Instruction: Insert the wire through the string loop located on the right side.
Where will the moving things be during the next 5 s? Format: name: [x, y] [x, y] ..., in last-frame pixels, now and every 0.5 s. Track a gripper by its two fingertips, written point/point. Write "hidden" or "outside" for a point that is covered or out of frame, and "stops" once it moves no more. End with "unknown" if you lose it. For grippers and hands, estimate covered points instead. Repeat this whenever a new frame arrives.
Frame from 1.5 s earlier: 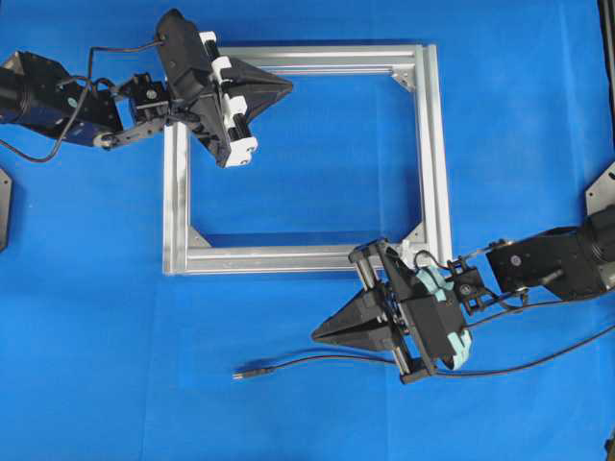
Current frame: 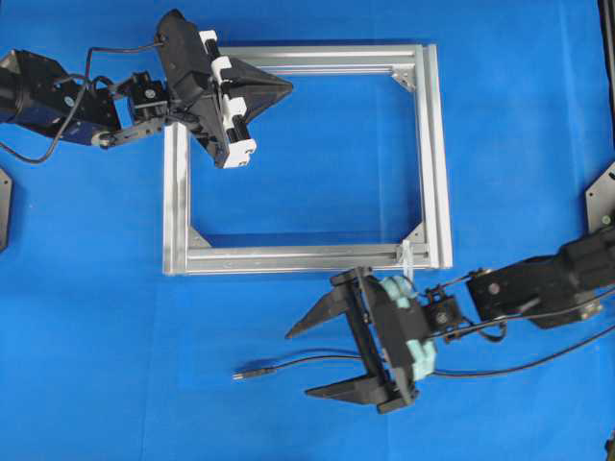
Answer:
black wire with plug: [423, 372] [423, 370] [423, 368] [423, 367] [422, 367] [421, 368] [421, 368] [421, 368] [422, 368] [442, 354] [486, 320]
robot's right gripper: [302, 398]/[283, 337] [282, 394]/[272, 338] [279, 378]/[275, 347] [277, 364]/[277, 362] [277, 375]/[276, 374] [279, 378]/[279, 377] [279, 378]/[279, 377] [280, 378]/[279, 377] [280, 378]/[279, 377] [316, 359]/[316, 357] [422, 324]/[421, 323]

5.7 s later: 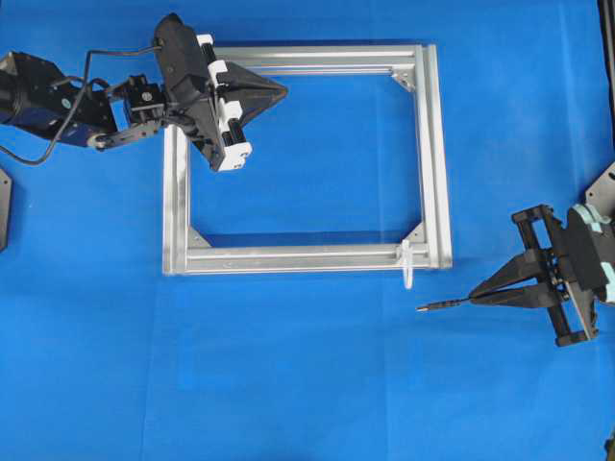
black wire with plug: [516, 293] [516, 276] [515, 270] [515, 266] [515, 266] [515, 266] [508, 266] [500, 267] [488, 273] stops
robot's left gripper: [279, 93]/[281, 96] [279, 93]/[281, 97] [279, 93]/[281, 97] [279, 93]/[281, 97] [279, 93]/[281, 97] [279, 93]/[281, 97] [279, 93]/[281, 97] [279, 93]/[281, 97] [280, 95]/[281, 99] [288, 162]/[289, 166] [274, 288]/[273, 292]
robot's right gripper: [471, 302]/[471, 301] [469, 284]/[469, 282] [466, 267]/[466, 266] [466, 267]/[465, 265] [466, 267]/[465, 265] [466, 267]/[466, 265] [465, 267]/[465, 265] [434, 262]/[433, 260] [410, 265]/[410, 263] stops

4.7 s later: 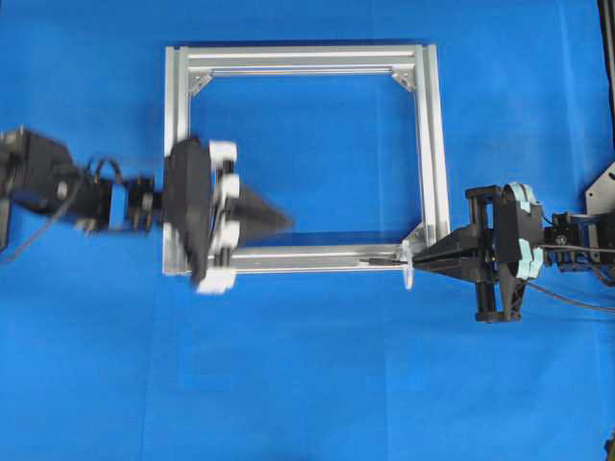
robot's left gripper: [285, 223]/[285, 227] [274, 289]/[273, 293] [337, 286]/[337, 291] [375, 271]/[375, 276] [377, 249]/[375, 299] [378, 238]/[376, 301] [377, 233]/[376, 293] [376, 235]/[376, 295] [376, 237]/[376, 297] [379, 263]/[378, 272] [379, 263]/[379, 272]

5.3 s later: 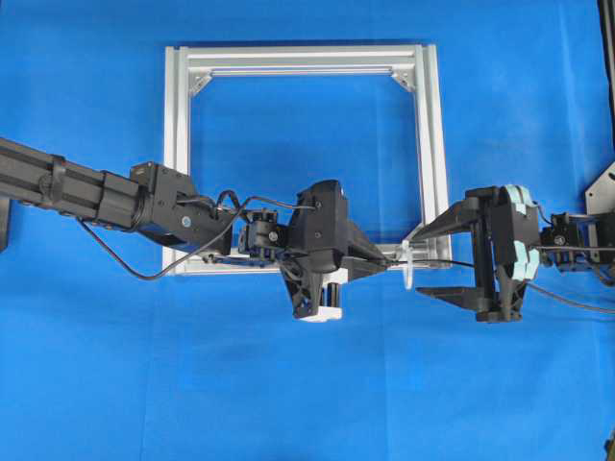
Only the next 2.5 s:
black wire with plug: [487, 270] [475, 276] [417, 285] [373, 274] [365, 272] [372, 266]
robot's left gripper: [379, 263]/[378, 272] [356, 264]/[356, 273] [239, 263]/[238, 273] [146, 246]/[144, 256] [136, 244]/[134, 254] [142, 211]/[133, 273]

